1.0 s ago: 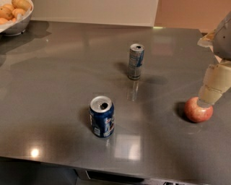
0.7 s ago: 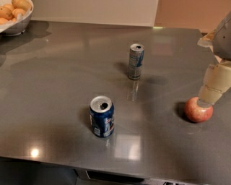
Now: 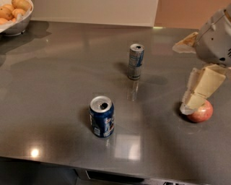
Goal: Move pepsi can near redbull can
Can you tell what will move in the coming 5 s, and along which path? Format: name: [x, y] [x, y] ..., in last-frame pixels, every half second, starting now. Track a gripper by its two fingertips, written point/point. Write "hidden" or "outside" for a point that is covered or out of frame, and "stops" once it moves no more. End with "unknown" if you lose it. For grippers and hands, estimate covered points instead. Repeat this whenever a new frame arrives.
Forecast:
blue Pepsi can: [102, 117] [102, 117] [102, 117] [102, 117] [102, 117] [102, 117] [102, 115] [105, 110] [114, 102] [128, 92] [140, 85]
robot gripper with beige fingers: [184, 112]/[173, 49] [160, 126]/[146, 60] [133, 144]/[119, 75] [118, 152]/[105, 85] [111, 152]/[98, 88] [107, 144]/[98, 89] [104, 130]/[100, 94] [106, 117]/[105, 93] [114, 107]/[114, 85] [127, 96]/[129, 76] [138, 88]/[142, 69]

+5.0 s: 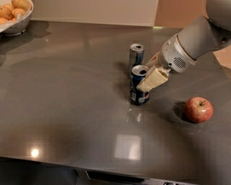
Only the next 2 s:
blue Pepsi can: [140, 85] [146, 80] [149, 74] [151, 71] [152, 69]
robot gripper with beige fingers: [138, 88]/[142, 69] [143, 83]/[148, 66] [147, 76]/[153, 61] [148, 73]/[155, 59] [149, 72]/[155, 59]

